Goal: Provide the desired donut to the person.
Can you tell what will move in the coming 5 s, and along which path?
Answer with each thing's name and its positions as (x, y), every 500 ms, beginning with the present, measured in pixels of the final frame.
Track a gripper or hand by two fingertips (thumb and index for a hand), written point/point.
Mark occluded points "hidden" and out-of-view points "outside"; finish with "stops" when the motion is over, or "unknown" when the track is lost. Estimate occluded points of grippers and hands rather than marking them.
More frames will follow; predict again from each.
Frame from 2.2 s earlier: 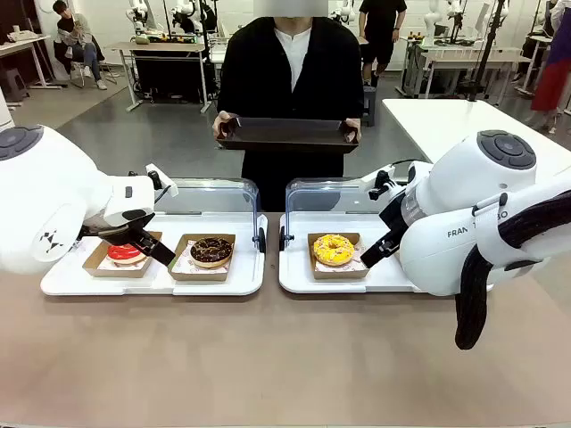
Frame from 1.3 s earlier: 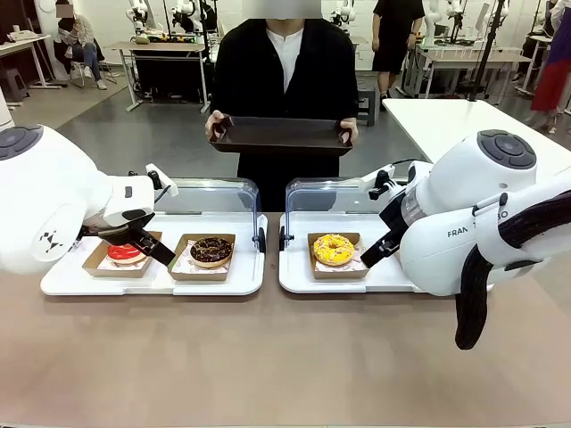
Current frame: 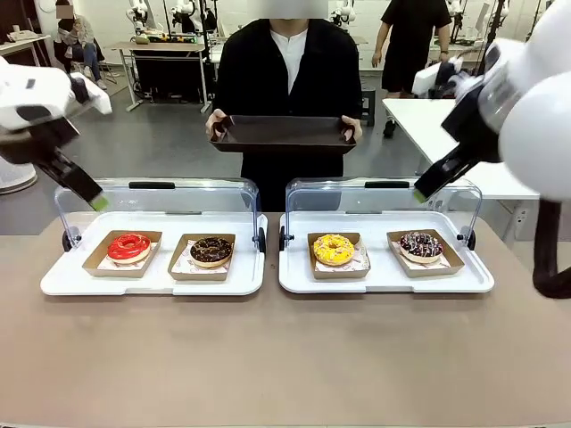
hand on the left: (224, 116)/(219, 135) (224, 116)/(221, 135) (225, 116)/(221, 136) (224, 116)/(220, 135) (224, 116)/(219, 134) (224, 114)/(219, 132) (217, 104)/(209, 125) (210, 105)/(199, 129) (221, 133)/(211, 160) (218, 140)/(211, 168) (211, 143)/(204, 170)
robot's left gripper: (101, 206)/(70, 182) (92, 194)/(60, 169) (87, 177)/(57, 157) (38, 118)/(44, 118) outside/(20, 140) outside/(6, 140) outside/(3, 143) stops
robot's right gripper: (458, 171)/(420, 196) (467, 161)/(427, 185) (459, 139)/(427, 153) (481, 90)/(497, 82) (512, 140)/(549, 138) (524, 140)/(561, 143) stops

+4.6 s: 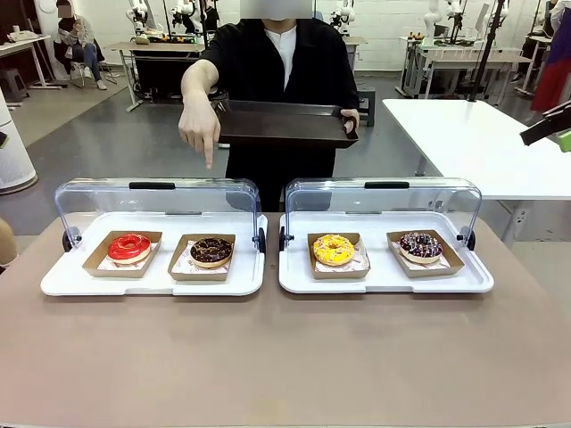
dark serving tray with handles: (283, 124) (278, 129) (279, 132) (285, 131) (290, 130) stops
hand on the right: (342, 112)/(347, 128) (337, 115)/(343, 132) (338, 116)/(344, 134) (344, 116)/(349, 133) (349, 114)/(354, 131) stops
robot's left gripper: outside/(2, 144) outside/(3, 144) outside/(16, 142) (53, 185)/(88, 169) (108, 233)/(137, 217) (144, 267)/(164, 239) (159, 278)/(173, 247) (161, 277)/(175, 248) (161, 278)/(175, 249) (171, 280)/(183, 254) (170, 283)/(182, 257)

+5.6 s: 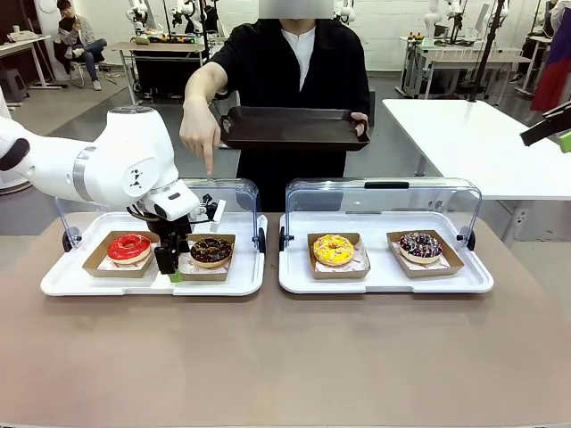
chocolate donut in a paper box: (203, 257) (203, 257) (203, 257) (207, 255) (204, 251) (202, 253) (183, 235) (182, 208) (180, 180) (179, 163) (179, 164)
dark serving tray with handles: (294, 128) (293, 128) (293, 128) (292, 128) (292, 129) (292, 129) (292, 129) (290, 130) (288, 130) (287, 132) (284, 141)
hand on the left: (218, 144)/(210, 176) (216, 145)/(208, 177) (216, 145)/(208, 177) (215, 145)/(207, 177) (215, 145)/(207, 176) (215, 143)/(208, 171) (211, 115)/(206, 136) (216, 117)/(211, 134) (221, 118)/(216, 132) (223, 120)/(218, 132) (214, 127)/(208, 140)
robot's left gripper: (177, 281)/(186, 254) (177, 282)/(185, 256) (178, 283)/(184, 264) (180, 279)/(183, 269) (182, 273)/(182, 272) (177, 271)/(177, 270) (150, 246)/(151, 246) (141, 201)/(142, 200) (145, 174)/(145, 173) stops

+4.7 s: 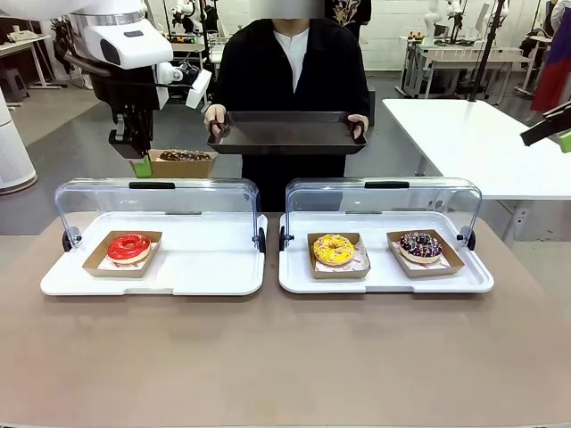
chocolate donut in a paper box: (179, 163) (179, 164) (179, 164) (179, 164) (196, 145) (223, 126) (228, 130) (222, 137) stops
dark serving tray with handles: (287, 133) (281, 146) (279, 150) (277, 152) (275, 151) (273, 150) (271, 149) stops
hand on the left: (221, 121)/(217, 133) (209, 131)/(203, 145) (204, 134)/(199, 148) (203, 135)/(197, 150) (200, 135)/(196, 150) (198, 134)/(194, 150) (196, 133)/(192, 149) (195, 131)/(191, 147) stops
hand on the right: (349, 118)/(356, 134) (353, 132)/(357, 149) (353, 135)/(357, 154) (352, 136)/(355, 155) (352, 136)/(355, 155) (351, 135)/(354, 154) stops
robot's left gripper: (145, 174)/(146, 173) (146, 174)/(146, 173) (146, 174)/(146, 173) (146, 174)/(146, 173) (159, 146)/(159, 145) (195, 134)/(195, 133) (202, 139)/(203, 138) (197, 146)/(197, 145) (200, 148)/(200, 148) (201, 152)/(203, 145) (199, 150)/(203, 137)

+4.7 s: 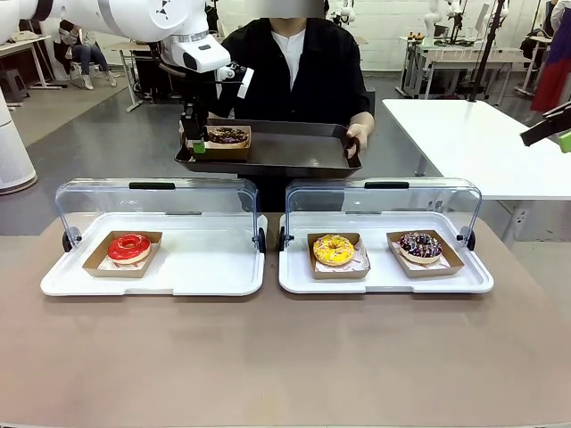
chocolate donut in a paper box: (221, 142) (220, 141) (218, 141) (215, 142) (212, 145) (213, 142) (222, 136) (236, 132) stops
dark serving tray with handles: (269, 148) (268, 147) (266, 146) (264, 146) (262, 148) (262, 145) (268, 140) (278, 136) stops
hand on the left: (194, 130)/(189, 146) (193, 128)/(188, 145) (192, 127)/(186, 143) (191, 126)/(183, 142) (188, 129)/(180, 145) (188, 126)/(181, 142) (198, 123)/(193, 138) (214, 122)/(210, 136) stops
hand on the right: (348, 135)/(351, 153) (348, 132)/(350, 151) (348, 130)/(348, 150) (346, 130)/(346, 149) (343, 131)/(344, 150) (338, 127)/(341, 147) (335, 126)/(341, 142) (335, 128)/(344, 137) (336, 132)/(344, 140) stops
robot's left gripper: (200, 151)/(203, 142) (198, 149)/(203, 133) (192, 149)/(199, 129) (141, 140)/(154, 119) (93, 166)/(109, 140) (94, 166)/(111, 141) (95, 166)/(111, 140) (91, 163)/(108, 138) (49, 146)/(65, 123) (15, 164)/(31, 142) outside/(18, 143)

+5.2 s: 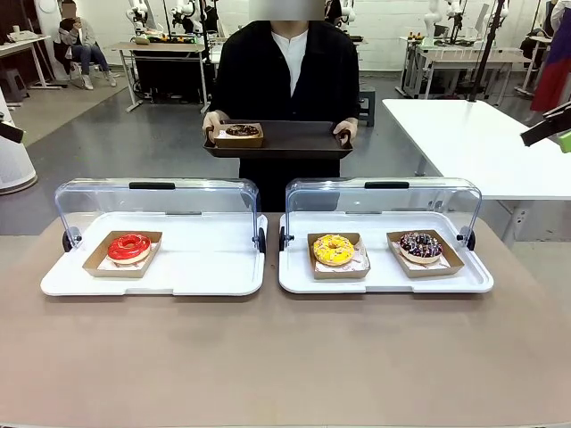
chocolate donut in a paper box: (239, 135) (238, 134) (236, 134) (233, 134) (230, 131) (225, 130) (217, 130) (212, 131) (212, 132) (218, 132) (224, 130)
dark serving tray with handles: (278, 139) (278, 138) (276, 138) (274, 138) (271, 136) (266, 134) (258, 134) (253, 134) (254, 135) (261, 136) (267, 135)
hand on the left: (217, 125)/(211, 138) (216, 125)/(211, 138) (215, 125)/(209, 138) (213, 126)/(207, 138) (211, 123)/(204, 134) (206, 120)/(199, 133) (199, 120)/(192, 134) (195, 121)/(186, 134) (195, 122)/(187, 136) (201, 122)/(193, 135) (208, 120)/(200, 133)
hand on the right: (335, 132)/(343, 142) (335, 132)/(343, 140) (345, 130)/(353, 140) (400, 126)/(409, 140) (421, 136)/(431, 155) (420, 143)/(431, 165) (417, 144)/(429, 167) (411, 141)/(423, 167) (407, 141)/(419, 167) (411, 142)/(422, 169) (413, 144)/(423, 170)
robot's right gripper: (526, 141)/(561, 144) (526, 141)/(561, 144) (526, 141)/(561, 144) (526, 141)/(561, 144) (526, 141)/(561, 144) (526, 141)/(561, 144) (526, 141)/(561, 144) (526, 141)/(561, 144) (525, 154)/(562, 163) (494, 183)/(521, 208) (473, 208)/(492, 241)

